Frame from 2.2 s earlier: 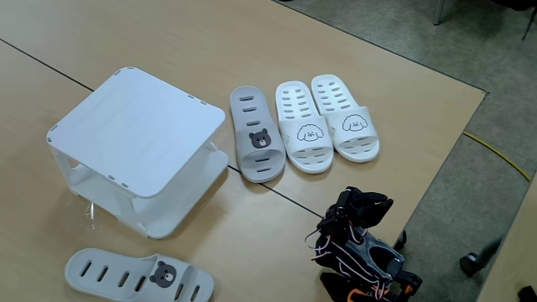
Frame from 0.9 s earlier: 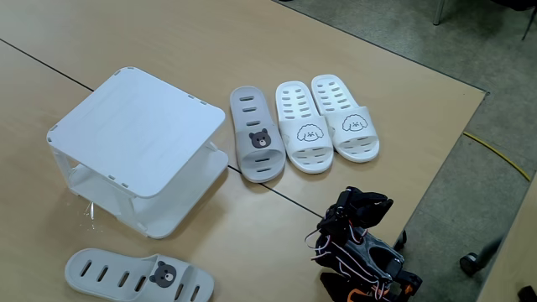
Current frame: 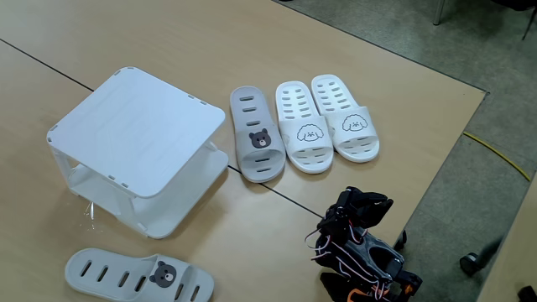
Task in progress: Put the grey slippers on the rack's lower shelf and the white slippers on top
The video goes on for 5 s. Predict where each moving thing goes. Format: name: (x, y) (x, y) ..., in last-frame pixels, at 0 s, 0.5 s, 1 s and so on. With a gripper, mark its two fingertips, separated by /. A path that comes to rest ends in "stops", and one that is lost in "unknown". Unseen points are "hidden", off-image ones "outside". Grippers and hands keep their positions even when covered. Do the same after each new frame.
gripper: (391, 196)/(391, 196) (391, 196)/(391, 196) (391, 196)/(391, 196) (391, 196)/(391, 196) (391, 196)/(391, 196) (340, 161)/(340, 161) (223, 197)/(223, 197) (219, 275)/(219, 275) (193, 260)/(194, 267) (180, 266)/(182, 277) (147, 273)/(150, 284)

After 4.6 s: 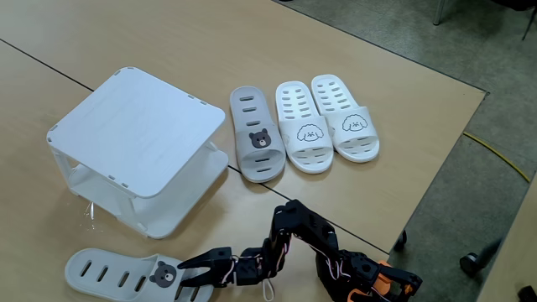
grey bear slipper: (139, 277) (136, 278) (170, 262) (204, 247) (184, 230) (165, 213) (145, 200) (130, 190) (135, 193) (143, 198) (151, 203)
gripper: (176, 267)/(178, 278) (144, 275)/(147, 286) (157, 267)/(157, 267) (212, 227)/(212, 227) (217, 203)/(217, 203) (177, 195)/(177, 195) (149, 177)/(149, 177) (138, 172)/(139, 175) (151, 181)/(154, 191) (148, 190)/(154, 205) (148, 189)/(155, 207)

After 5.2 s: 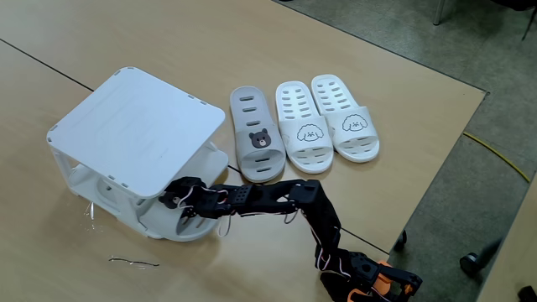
grey bear slipper: (154, 206) (138, 196) (138, 196) (149, 203) (159, 210) (162, 211) stops
grey bear slipper: (257, 134) (257, 134) (257, 134) (257, 134) (257, 134) (257, 134) (257, 134) (257, 134) (257, 134) (260, 132) (267, 128)
gripper: (157, 192)/(164, 211) (141, 189)/(147, 207) (149, 187)/(155, 206) (154, 190)/(157, 208) (167, 196)/(168, 214) (185, 201)/(184, 218) (220, 198)/(216, 215) (272, 149)/(272, 150) (256, 137)/(254, 148) (257, 121)/(254, 129) (262, 103)/(262, 103)

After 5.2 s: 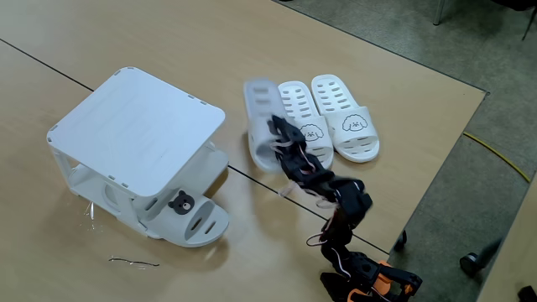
grey bear slipper: (269, 126) (269, 152) (253, 170) (238, 187) (221, 197) (199, 177) (179, 160) (171, 155) (169, 155) (173, 155) (175, 155)
gripper: (273, 118)/(273, 118) (276, 143)/(275, 143) (260, 157)/(260, 157) (252, 169)/(252, 170) (233, 191)/(233, 192) (212, 166)/(212, 167) (189, 152)/(189, 152) (177, 146)/(177, 147) (172, 145)/(174, 160) (189, 148)/(192, 164) (262, 128)/(261, 130)

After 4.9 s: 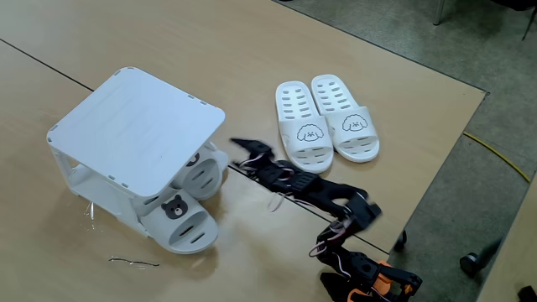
white puppy slipper: (305, 128) (305, 128) (305, 128) (305, 128) (305, 128) (304, 121) (304, 108) (318, 74) (266, 73) (195, 142) (160, 156)
gripper: (231, 138)/(230, 152) (292, 152)/(292, 152) (310, 162)/(310, 162) (315, 143)/(312, 152) (312, 130)/(307, 138) (307, 113)/(304, 120) (309, 96)/(309, 96) (324, 59)/(324, 59) (281, 63)/(280, 64) (204, 136)/(204, 136) (150, 134)/(150, 134)

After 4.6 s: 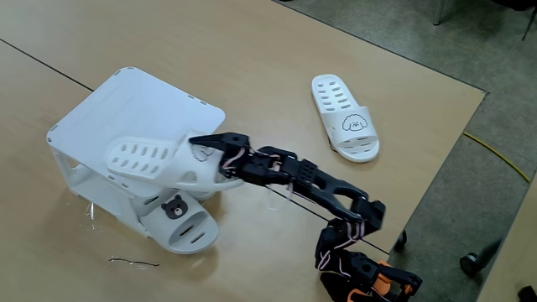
white puppy slipper: (175, 162) (155, 154) (134, 146) (122, 142) (124, 144) stops
gripper: (189, 142)/(189, 142) (140, 134)/(140, 134) (139, 120)/(139, 120) (130, 129)/(132, 144) (141, 130)/(145, 150) (149, 131)/(150, 151) (201, 126)/(196, 139) (248, 151)/(248, 151) (270, 166)/(270, 166) (361, 161)/(361, 161) (371, 137)/(367, 143)

